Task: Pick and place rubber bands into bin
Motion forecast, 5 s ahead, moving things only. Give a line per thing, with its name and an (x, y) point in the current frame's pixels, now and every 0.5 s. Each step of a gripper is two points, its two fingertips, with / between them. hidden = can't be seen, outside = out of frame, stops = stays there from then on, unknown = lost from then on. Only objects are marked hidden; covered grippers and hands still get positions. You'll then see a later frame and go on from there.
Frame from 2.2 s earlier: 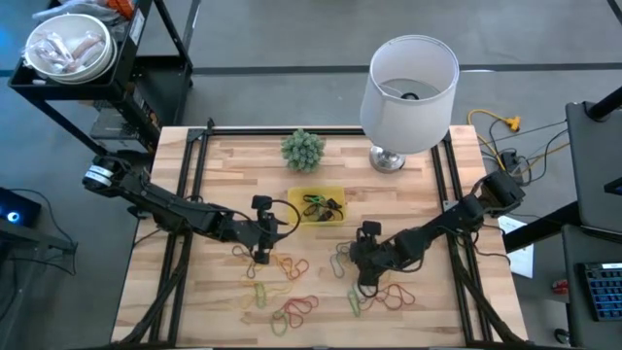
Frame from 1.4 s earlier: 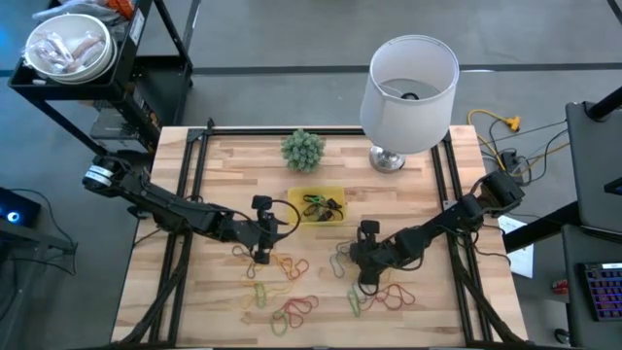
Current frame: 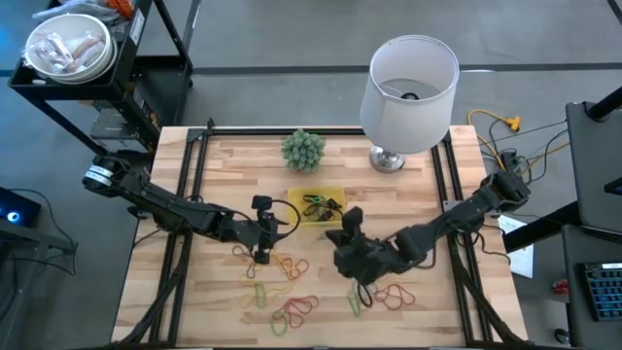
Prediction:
green rubber band: (324, 239) (321, 221) (319, 206) stops
orange-yellow rubber band: (283, 264) (283, 264) (283, 264) (283, 264) (283, 264) (283, 264) (283, 264) (283, 264) (283, 264) (283, 264) (290, 246)
robot's left gripper: (288, 225)/(287, 234) (288, 225)/(287, 234) (288, 225)/(287, 234) (288, 225)/(287, 234) (286, 225)/(286, 234) (286, 230)/(285, 239) (283, 251)/(280, 260) (272, 254)/(270, 262) (273, 250)/(272, 258) (274, 256)/(273, 256) (293, 237)/(293, 237)
robot's right gripper: (326, 230)/(326, 230) (321, 189)/(321, 189) (328, 197)/(328, 197) (329, 203)/(330, 195) (326, 225)/(325, 216) (369, 256)/(369, 249) (390, 273)/(391, 269) stops

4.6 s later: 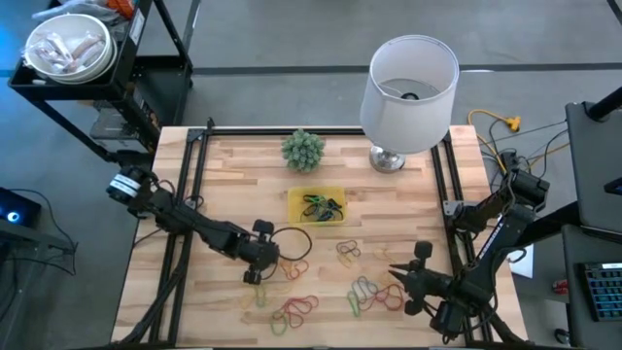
orange-yellow rubber band: (283, 264) (291, 243) (304, 220) (311, 209) stops
robot's left gripper: (275, 255)/(275, 255) (294, 232)/(294, 232) (309, 214)/(309, 214) (311, 201)/(311, 201) (312, 199)/(313, 208) (305, 209)/(307, 218) (293, 208)/(296, 217) stops
robot's right gripper: (389, 269)/(390, 266) (389, 269)/(390, 266) (389, 269)/(390, 265) (389, 268)/(390, 265) (388, 269)/(389, 266) (364, 269)/(364, 265) (354, 255)/(354, 252) (351, 253)/(351, 250) (350, 251)/(350, 248) (350, 248)/(350, 248) (349, 255)/(349, 255)

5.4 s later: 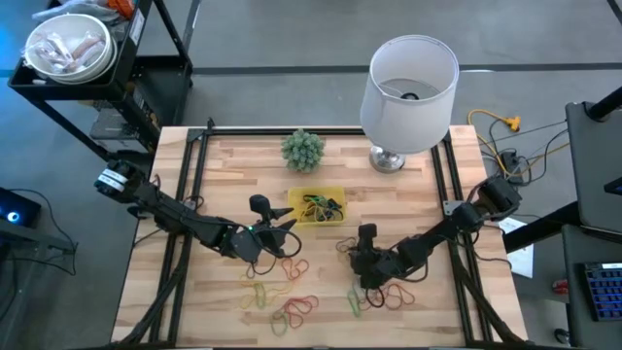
dark gray rubber band: (347, 246) (347, 246) (345, 246) (347, 248) (349, 240) (335, 223) (325, 203) (318, 195) stops
robot's left gripper: (293, 209)/(296, 218) (293, 209)/(296, 218) (292, 209)/(295, 218) (292, 209)/(295, 218) (292, 209)/(295, 218) (292, 209)/(295, 218) (292, 209)/(294, 218) (291, 209)/(294, 218) (291, 209)/(294, 218) (294, 224)/(295, 234) (293, 256)/(291, 266)
robot's right gripper: (349, 252)/(349, 249) (347, 251)/(347, 246) (348, 249)/(348, 249) (350, 250)/(350, 250) (353, 241)/(353, 241) (330, 209)/(330, 209) (325, 196)/(325, 196) (318, 189)/(318, 189) (316, 198)/(316, 194) (328, 219)/(328, 212) (352, 265)/(352, 259)

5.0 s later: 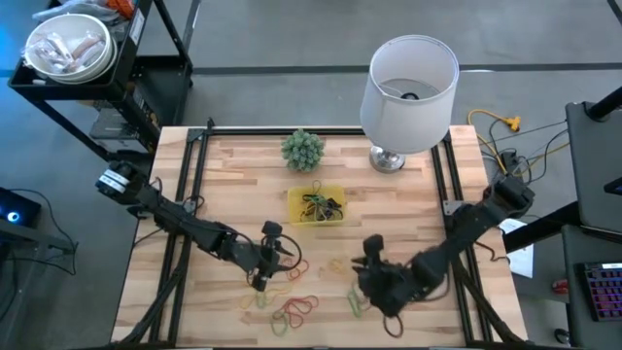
long yellow rubber band: (279, 291) (279, 291) (279, 291) (279, 291) hidden hidden hidden (290, 242) (291, 213) (293, 201) (307, 205)
robot's left gripper: (293, 256)/(291, 266) (291, 278)/(286, 288) (288, 280)/(285, 289) (282, 284)/(279, 294) (282, 288)/(280, 297) (279, 287)/(279, 287) (282, 254)/(282, 254) (290, 230)/(290, 230) (289, 203)/(289, 203) (289, 190)/(289, 190) (308, 197)/(308, 197)
robot's right gripper: (352, 265)/(352, 259) (360, 279)/(359, 274) (360, 279)/(360, 274) stops

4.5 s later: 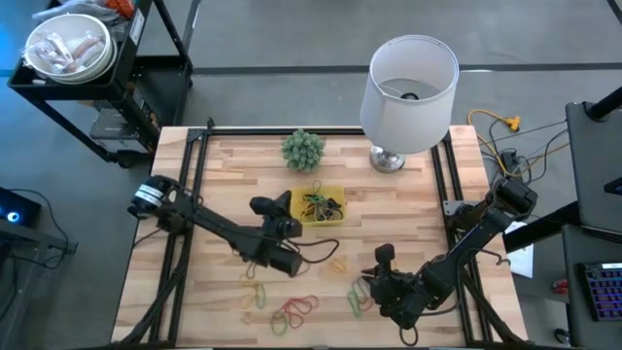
curled yellow rubber band: (337, 265) (337, 265) (337, 265) (337, 265) (337, 265) (337, 265) (337, 266) (338, 266) (335, 262) (323, 228) (315, 203)
long yellow rubber band: (293, 201) (307, 205) hidden (310, 211) stops
robot's left gripper: (289, 190)/(289, 190) (308, 197)/(308, 197) (315, 200)/(315, 200) (313, 197)/(314, 204) (311, 242)/(309, 250) (294, 245)/(292, 254) (290, 249)/(288, 258) stops
robot's right gripper: (362, 275)/(362, 271) (362, 275)/(362, 272) (362, 275)/(362, 272) (362, 275)/(362, 272) (351, 281)/(350, 277) (341, 270)/(340, 262) (336, 272)/(334, 260) (339, 267)/(339, 265) (335, 261)/(335, 261) (325, 228)/(325, 228) (317, 194)/(317, 194)

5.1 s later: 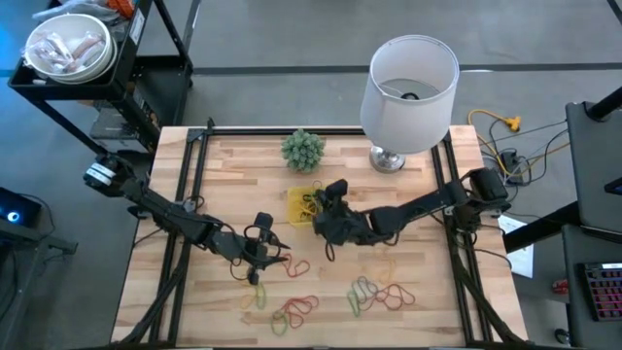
red rubber band: (294, 266) (294, 266) (294, 266) (294, 266) (294, 266) (294, 266) (294, 266) (295, 264) (296, 248) (302, 227) (312, 208)
robot's left gripper: (289, 249)/(288, 258) (290, 249)/(288, 258) (290, 249)/(288, 258) (281, 253)/(279, 262) (286, 264)/(283, 272) (286, 259)/(284, 267) (278, 266)/(278, 266) (285, 250)/(285, 250) (293, 242)/(293, 242) (292, 221)/(292, 221) (303, 198)/(303, 198)
robot's right gripper: (317, 191)/(317, 191) (317, 189)/(317, 189) (322, 210)/(321, 204) (336, 236)/(335, 225) (356, 287)/(353, 278) stops

